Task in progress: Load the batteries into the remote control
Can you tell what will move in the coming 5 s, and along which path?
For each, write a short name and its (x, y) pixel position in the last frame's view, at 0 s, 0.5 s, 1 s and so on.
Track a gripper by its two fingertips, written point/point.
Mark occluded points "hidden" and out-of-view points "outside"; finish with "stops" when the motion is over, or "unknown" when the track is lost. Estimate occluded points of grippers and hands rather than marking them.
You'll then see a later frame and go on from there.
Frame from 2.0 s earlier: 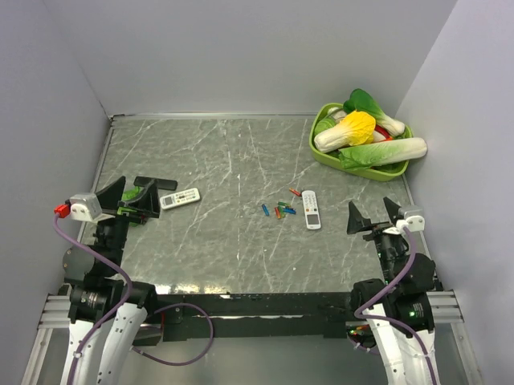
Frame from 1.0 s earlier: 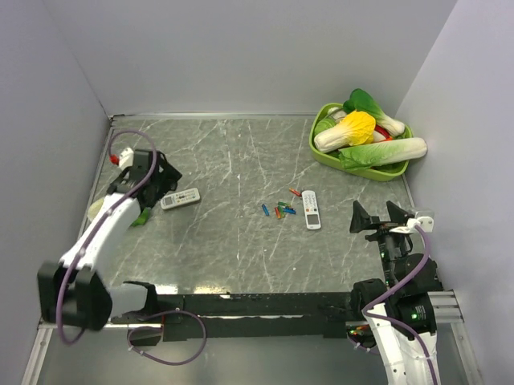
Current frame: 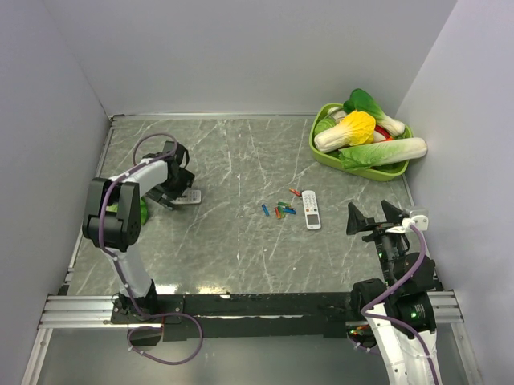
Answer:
white remote control with beige back: (181, 197) (189, 200) (198, 203) (226, 204) (243, 204) (243, 204) (243, 204) (243, 204) (243, 206) (248, 214) (256, 214)
robot's left gripper: (174, 209)/(188, 188) (179, 208)/(192, 193) (197, 212)/(209, 204) (212, 194)/(214, 194) (202, 204)/(222, 194) (170, 193)/(193, 185) (147, 192)/(174, 187) (145, 192)/(172, 188) (151, 193)/(177, 189) (170, 192)/(192, 188) (216, 203)/(233, 202)
robot's right gripper: (350, 201)/(381, 199) (350, 202)/(380, 199) (349, 205)/(376, 202) (304, 216)/(319, 212) (277, 226)/(297, 221) (251, 201)/(275, 195) (232, 198)/(255, 191) (231, 201)/(249, 197) (235, 203)/(249, 200) (242, 212)/(255, 210) (250, 206)/(262, 209)

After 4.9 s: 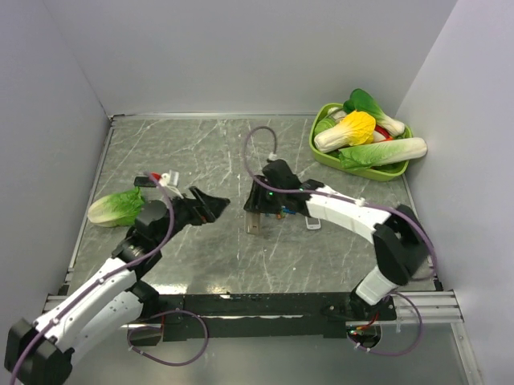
white remote control with beige back: (254, 215) (266, 212) (270, 212) (270, 212) (256, 200) (247, 195) (247, 209) (249, 216) (251, 217) stops
robot's left gripper: (210, 201)/(228, 199) (238, 209)/(255, 212) (255, 219)/(271, 224) (268, 220)/(273, 221) (259, 212)/(263, 213) (239, 202)/(244, 204) (237, 212)/(241, 216) (239, 220)/(243, 224) (241, 221)/(245, 224) (241, 221)/(245, 224) (232, 201)/(252, 215)
robot's right gripper: (246, 207)/(259, 209) (263, 202)/(273, 209) (272, 200)/(278, 209) (273, 202)/(279, 212) (272, 200)/(288, 210) (282, 225)/(299, 200) (274, 237)/(281, 205) (263, 233)/(267, 201) (260, 223)/(264, 197) (261, 218)/(264, 201) (256, 224)/(262, 207)

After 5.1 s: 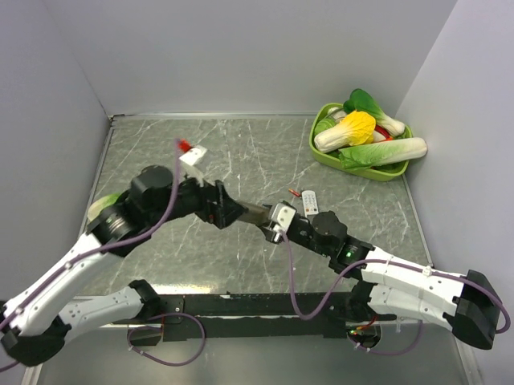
white remote control with beige back: (254, 214) (262, 195) (254, 200) (250, 199) (245, 200) (243, 201) (245, 202) (247, 203) stops
robot's left gripper: (226, 194)/(247, 208) (231, 200)/(249, 208) (249, 203)/(263, 207) (256, 207)/(260, 209) (254, 210)/(257, 211) (243, 210)/(247, 212) (250, 217)/(253, 220) (252, 217)/(255, 220) (248, 211)/(263, 222) (249, 214)/(257, 219) (252, 217)/(256, 219)
robot's right gripper: (256, 222)/(264, 206) (253, 212)/(265, 202) (246, 219)/(259, 210) (247, 217)/(260, 209) (248, 222)/(262, 213) (261, 209)/(285, 196) (245, 205)/(268, 194) (243, 201)/(256, 196) stops

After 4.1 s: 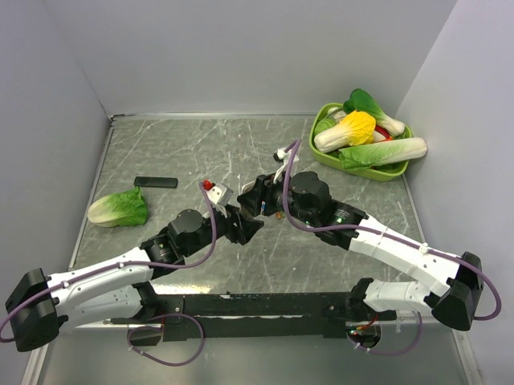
white remote control with beige back: (249, 205) (248, 206) (248, 207) (247, 209) (246, 210) (246, 212) (245, 213) (243, 214) (242, 214) (241, 213) (237, 208)
robot's left gripper: (249, 211)/(263, 221) (251, 215)/(257, 219) (250, 218)/(254, 221) (245, 224)/(250, 227) (247, 226)/(251, 228) (248, 228)/(252, 231) (249, 228)/(253, 231) (248, 230)/(252, 233) (246, 230)/(250, 233) (245, 229)/(249, 231) (240, 228)/(244, 231)
robot's right gripper: (238, 197)/(252, 192) (239, 197)/(252, 192) (243, 202)/(260, 193) (256, 231)/(266, 201) (249, 237)/(251, 208) (246, 230)/(249, 202) (245, 225)/(249, 199) (245, 223)/(247, 202) (245, 221)/(248, 200) (243, 221)/(245, 200) (242, 215)/(242, 209)

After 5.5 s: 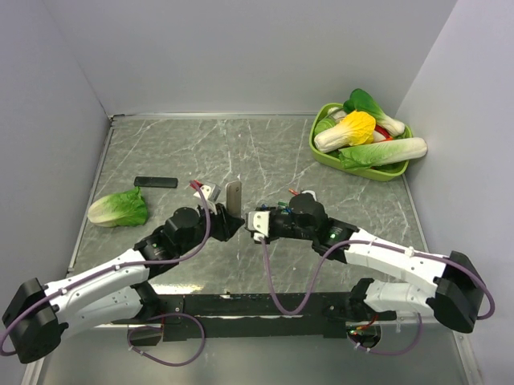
robot's left gripper: (239, 218)/(243, 219) (241, 221)/(245, 223) (242, 223)/(246, 225) (242, 225)/(247, 227) (242, 224)/(246, 226) (240, 226)/(245, 228) (236, 229)/(241, 231) (234, 230)/(239, 232) (234, 214)/(239, 216) stops
robot's right gripper: (245, 227)/(245, 215) (246, 220)/(250, 197) (241, 216)/(245, 193) (240, 217)/(244, 195) (239, 215)/(244, 192) (238, 216)/(241, 195) (237, 210)/(238, 201) (238, 208)/(238, 206) (243, 230)/(243, 223) (245, 204)/(264, 190) (245, 196)/(264, 193)

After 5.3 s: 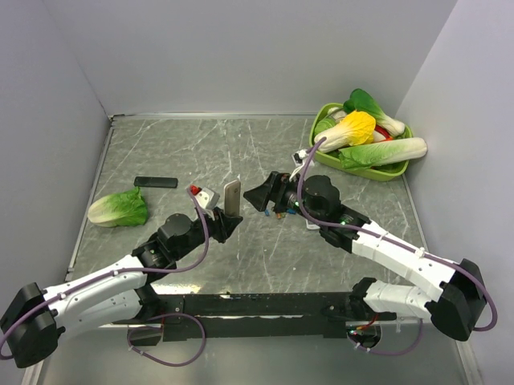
white remote control with beige back: (232, 202) (230, 201) (229, 204) (230, 206) (229, 206) (229, 206) (230, 206) (228, 207) (224, 212) (222, 215) (222, 209)
robot's left gripper: (237, 214)/(241, 216) (233, 209)/(237, 212) (233, 214)/(237, 217) (233, 218)/(238, 221) (234, 218)/(238, 221) (234, 218)/(239, 221) (235, 218)/(239, 221) (234, 219)/(238, 222) (228, 224)/(233, 226) (224, 229)/(229, 231) (226, 214)/(231, 216)
robot's right gripper: (245, 193)/(262, 192) (241, 199)/(258, 181) (243, 218)/(247, 191) (235, 219)/(237, 193) (234, 219)/(234, 194) (232, 219)/(232, 194) (232, 218)/(232, 193) (231, 219)/(231, 194) (228, 216)/(227, 199) (227, 211)/(226, 207) (233, 232)/(233, 230)

